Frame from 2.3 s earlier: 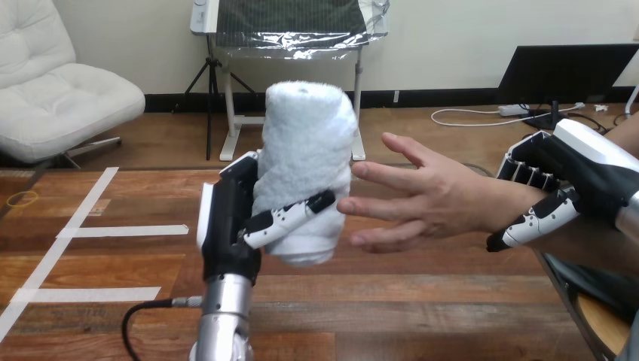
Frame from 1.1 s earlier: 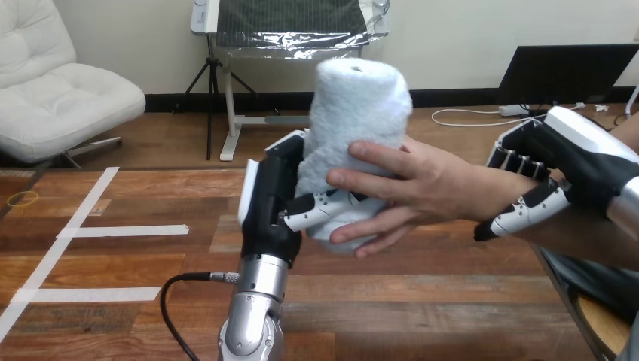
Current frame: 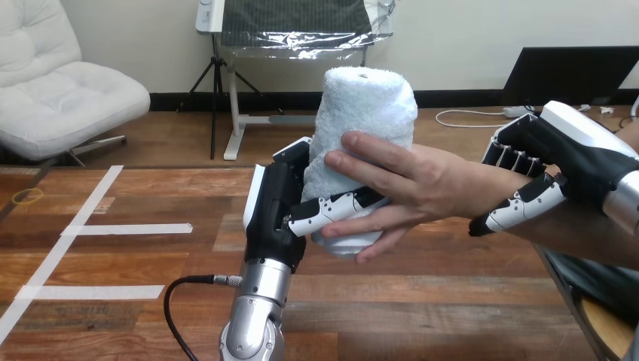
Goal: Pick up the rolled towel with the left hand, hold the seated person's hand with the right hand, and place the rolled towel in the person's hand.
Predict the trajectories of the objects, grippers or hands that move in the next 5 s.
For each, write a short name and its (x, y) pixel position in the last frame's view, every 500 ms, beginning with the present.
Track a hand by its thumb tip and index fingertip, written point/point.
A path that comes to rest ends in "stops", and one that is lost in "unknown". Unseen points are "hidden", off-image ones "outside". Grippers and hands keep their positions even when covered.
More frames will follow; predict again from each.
left robot hand: (382, 191)/(356, 148) (384, 193)/(356, 150) (385, 194)/(357, 151) (387, 196)/(359, 152) (387, 196)/(360, 153) (384, 196)/(360, 153) (382, 195)/(360, 153) (371, 183)/(355, 150) (359, 171)/(350, 146) (338, 156)/(345, 143) (305, 144)/(339, 141)
person's hand: (383, 135)/(342, 139) (383, 136)/(342, 139) (384, 137)/(344, 140) (386, 138)/(346, 141) (386, 139)/(347, 143) (386, 139)/(346, 143) (385, 139)/(344, 144) (383, 135)/(341, 135) (381, 131)/(338, 127) (379, 127)/(336, 119) (381, 128)/(338, 121)

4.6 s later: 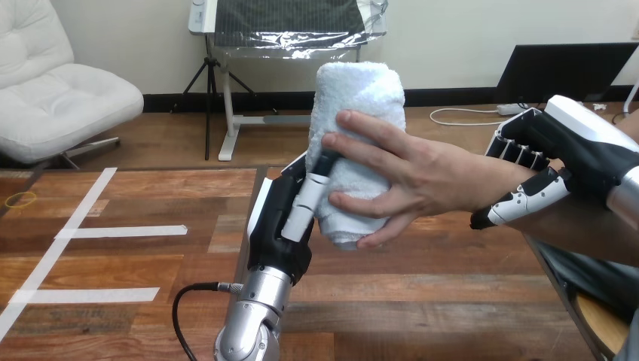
rolled white towel: (355, 155) (356, 156) (357, 156) (358, 157) (359, 157) (361, 159) (362, 157) (363, 156) (365, 153) (368, 153) (372, 158)
left robot hand: (330, 152)/(343, 143) (299, 143)/(337, 141) (291, 150)/(335, 141) (287, 154)/(334, 141) (288, 153)/(333, 139) (293, 151)/(321, 133) (288, 151)/(299, 127) (283, 150)/(277, 121) (264, 145)/(261, 112) (242, 147)/(244, 108) (220, 170)/(233, 128)
right robot hand: (471, 222)/(488, 160) (471, 223)/(488, 161) (471, 223)/(488, 162) (472, 225)/(488, 164) (469, 225)/(484, 163) (457, 220)/(469, 156) (451, 208)/(462, 140) (445, 196)/(454, 124) (448, 189)/(457, 117) (461, 184)/(468, 109) (478, 192)/(473, 111)
person's hand: (379, 127)/(336, 118) (381, 129)/(338, 122) (382, 130)/(340, 124) (384, 133)/(341, 130) (385, 133)/(343, 130) (387, 136)/(346, 134) (389, 136)/(348, 134) (391, 137)/(350, 135) (392, 135)/(351, 134) (395, 136)/(353, 137) (400, 141)/(357, 145)

